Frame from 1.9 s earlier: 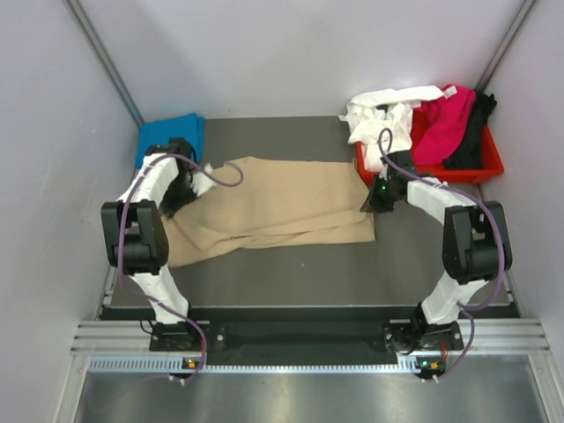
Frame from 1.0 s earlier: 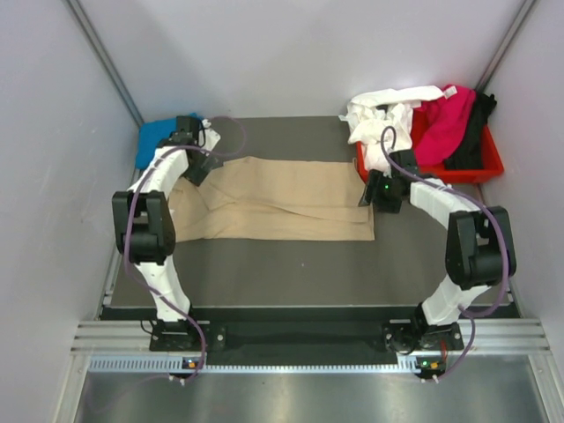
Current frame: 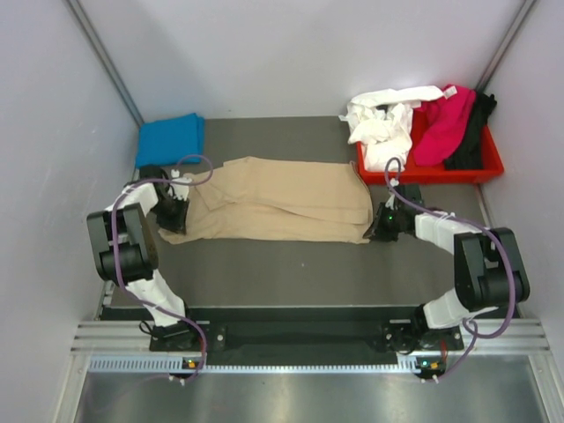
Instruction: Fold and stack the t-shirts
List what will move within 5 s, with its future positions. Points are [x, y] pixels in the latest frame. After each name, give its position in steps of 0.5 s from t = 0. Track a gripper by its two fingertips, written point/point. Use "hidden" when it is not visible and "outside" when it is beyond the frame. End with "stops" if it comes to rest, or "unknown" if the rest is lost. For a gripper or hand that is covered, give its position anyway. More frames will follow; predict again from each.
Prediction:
tan t-shirt: [271, 202] [270, 226] [269, 241] [269, 241] [269, 241] [269, 242] [270, 242] [273, 245] [276, 249] stops
robot's left gripper: [182, 233]/[186, 233] [161, 252]/[161, 252] [145, 262]/[161, 268] [192, 184]/[206, 192] [164, 202]/[178, 204] [170, 214]/[184, 216] [188, 223]/[195, 224] [205, 226]/[205, 226] [209, 249]/[210, 250] [216, 216]/[226, 226] [241, 221]/[247, 230]
robot's right gripper: [366, 236]/[366, 236] [373, 250]/[373, 250] [378, 259]/[395, 267] [333, 185]/[348, 181] [233, 168]/[244, 162] [226, 190]/[236, 187] [234, 195]/[234, 195] [241, 202]/[242, 202] [259, 219]/[259, 219] [261, 225]/[261, 225] [262, 220]/[262, 220]

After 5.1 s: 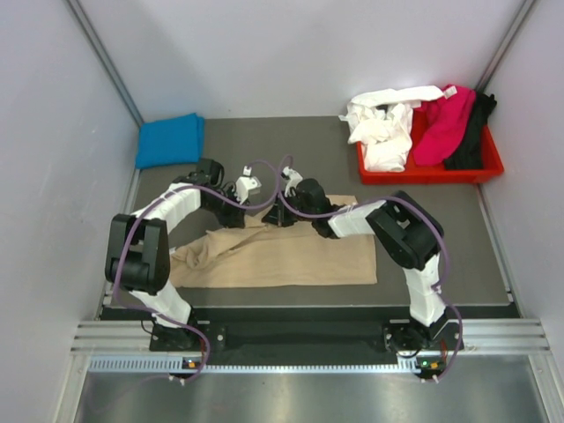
tan t-shirt: [277, 249] [276, 243] [273, 237] [272, 235] [274, 242] [274, 242] [274, 242] [266, 238] [262, 233] stops
robot's left gripper: [243, 224]/[245, 226] [226, 194]/[226, 194] [209, 170]/[209, 170] [212, 167]/[212, 167] [226, 219]/[226, 219] [199, 218]/[211, 225] [188, 227]/[207, 232] [189, 216]/[189, 216] [183, 196]/[195, 199] [183, 194]/[186, 194] [185, 200]/[185, 200]
robot's right gripper: [262, 219]/[263, 219] [303, 192]/[319, 190] [330, 207]/[347, 201] [347, 203]/[350, 201] [357, 205]/[357, 205] [355, 211]/[355, 211] [359, 207]/[360, 206] [366, 208]/[366, 208] [361, 208]/[361, 207] stops

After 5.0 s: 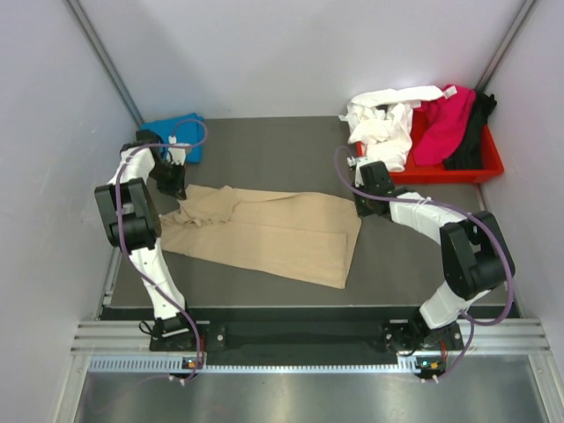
tan t-shirt: [262, 233] [258, 227] [253, 217] [255, 221] [253, 229] [246, 232] [244, 233] [244, 234] [245, 234] [249, 234] [281, 232]
robot's left gripper: [185, 199]/[185, 199] [174, 158]/[174, 158] [167, 133]/[167, 133] [178, 163]/[178, 163] [165, 189]/[165, 189] [159, 218]/[159, 218] [150, 220]/[150, 220] [139, 201]/[162, 201] [162, 195]/[185, 195] [187, 193]/[187, 193] [265, 167]/[265, 167]
robot's right gripper: [360, 207]/[360, 207] [356, 193]/[356, 193] [358, 188]/[358, 188] [360, 196]/[360, 196] [364, 206]/[364, 206] [358, 233]/[359, 233] [347, 242]/[350, 242] [341, 220]/[359, 217] [339, 223]/[351, 220] [347, 232]/[347, 232] [358, 264]/[358, 264]

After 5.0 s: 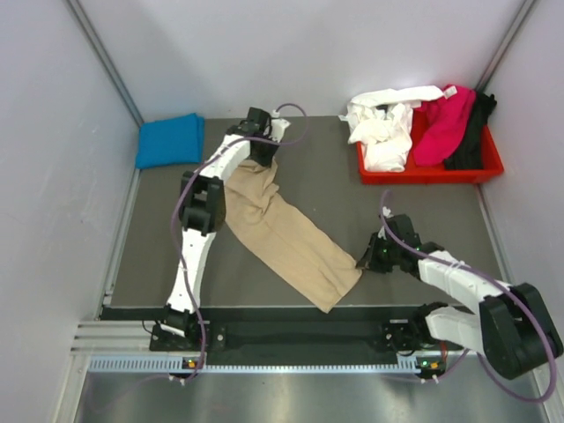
tan t-shirt: [284, 232] [284, 227] [287, 225] [287, 225] [287, 225] [287, 225] [287, 223] [282, 215] stops
robot's left gripper: [268, 165]/[268, 165] [278, 147]/[278, 147] [278, 138]/[297, 149] [273, 126]/[289, 137] [280, 260]/[282, 283] [289, 283]/[281, 309] [294, 295]/[294, 295] [268, 280]/[268, 280] [266, 274]/[259, 290] [266, 279]/[259, 299] [269, 289]/[262, 306]
robot's right gripper: [358, 266]/[358, 266] [341, 296]/[341, 296] [330, 273]/[348, 279] [317, 168]/[329, 169] [291, 142]/[305, 144] [289, 142]/[297, 145] [292, 143]/[292, 143] [310, 138]/[310, 138] [306, 130]/[316, 138] [311, 162]/[329, 167] [318, 283]/[333, 283]

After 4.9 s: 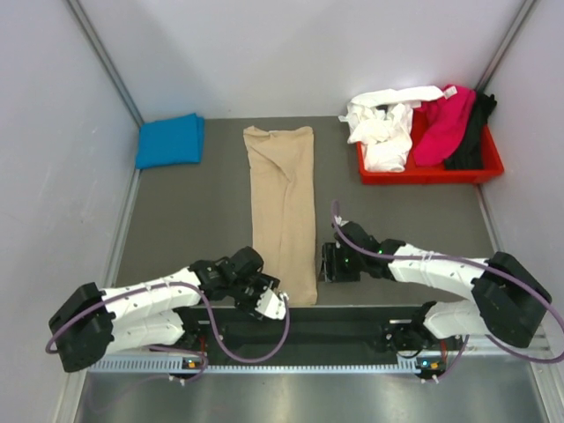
tan t-shirt: [282, 215] [282, 211] [282, 196] [281, 184] [281, 181] [281, 181] [281, 181] [281, 181] [281, 204] [280, 225] [281, 216]
robot's left gripper: [268, 288]/[261, 306] [265, 296]/[265, 296] [260, 237]/[260, 237] [261, 196]/[261, 196] [261, 190]/[263, 193] [240, 160]/[248, 167] [261, 228]/[263, 243] [263, 230]/[263, 231] [254, 252]/[254, 252] [241, 265]/[241, 265] [253, 195]/[253, 195]
robot's right gripper: [319, 279]/[334, 278] [310, 291]/[310, 291] [308, 241]/[308, 241] [305, 199]/[305, 199] [305, 188]/[315, 191] [316, 185]/[330, 186] [307, 225]/[324, 226] [307, 229]/[310, 229] [307, 255]/[308, 255] [306, 272]/[306, 272] [312, 202]/[313, 202]

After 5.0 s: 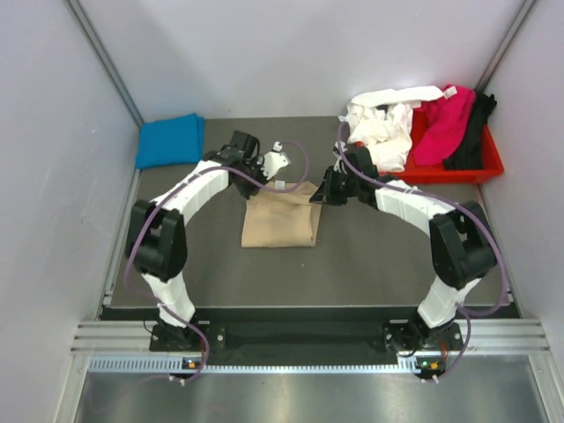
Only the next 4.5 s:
tan t-shirt: [281, 215] [281, 208] [281, 208] [282, 209] [285, 213] [285, 213] [284, 213] [281, 209] [278, 203] [274, 196]
robot's left gripper: [254, 193]/[254, 193] [256, 179]/[257, 181] [232, 165]/[247, 176] [238, 185]/[253, 193] [238, 182]/[254, 189] [242, 187]/[259, 191] [253, 189]/[266, 189] [261, 189]/[261, 189] [250, 174]/[251, 174] [234, 185]/[249, 182]
robot's right gripper: [313, 200]/[313, 201] [313, 188]/[321, 191] [307, 213]/[326, 214] [313, 239]/[313, 239] [315, 248]/[318, 248] [314, 199]/[333, 203] [309, 200]/[319, 203] [310, 198]/[310, 198] [300, 184]/[300, 184] [298, 176]/[311, 183]

